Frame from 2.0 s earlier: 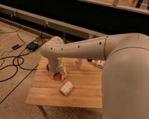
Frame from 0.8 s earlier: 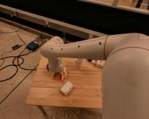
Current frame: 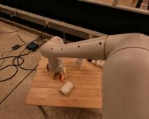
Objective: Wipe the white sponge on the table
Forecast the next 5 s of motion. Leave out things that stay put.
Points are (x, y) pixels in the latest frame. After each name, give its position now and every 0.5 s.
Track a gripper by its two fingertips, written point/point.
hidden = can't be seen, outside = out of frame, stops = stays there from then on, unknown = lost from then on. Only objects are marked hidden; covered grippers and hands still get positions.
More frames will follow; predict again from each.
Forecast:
robot's right gripper: (52, 78)/(67, 77) (52, 78)/(67, 77) (52, 78)/(67, 77) (52, 78)/(67, 77) (55, 79)/(69, 78) (60, 79)/(73, 79) (64, 82)/(77, 81) (66, 84)/(78, 84) (66, 85)/(77, 85) (66, 87)/(77, 86) (66, 88)/(76, 87)

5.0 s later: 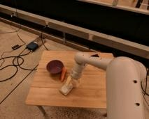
white sponge: (67, 88) (67, 88) (67, 88) (66, 88) (66, 87) (70, 84) (74, 84) (76, 88) (71, 92) (66, 92) (66, 87)
robot's right gripper: (66, 88)/(76, 87) (64, 86)/(74, 86) (64, 87)/(74, 86) (67, 88)/(73, 88) (70, 86)/(70, 86) (74, 82)/(75, 82) (79, 82)/(79, 82) (79, 86)/(80, 85) (74, 90)/(75, 90) (68, 90)/(69, 90) (67, 84)/(67, 84)

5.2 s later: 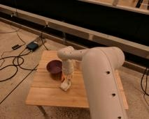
white sponge: (66, 84) (74, 84) (77, 89) (72, 96) (66, 96) (66, 91) (70, 85) (75, 82) (71, 86) (68, 91) (63, 90)
robot's right gripper: (69, 82)/(70, 82) (78, 82)/(79, 81) (81, 87)/(82, 86) (76, 93)/(77, 93) (68, 94)/(69, 93) (65, 88)/(65, 87) (71, 80)/(71, 80) (80, 80)/(81, 79) (80, 88)/(81, 88) (73, 92)/(74, 92) (66, 89)/(67, 88)

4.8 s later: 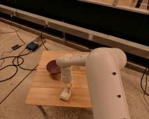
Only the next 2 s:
white sponge: (66, 94) (65, 86) (72, 80) (78, 83) (78, 86)
robot's right gripper: (68, 91)/(69, 91) (65, 83)/(66, 83) (75, 77)/(76, 77) (81, 80)/(82, 79) (81, 84)/(85, 83)

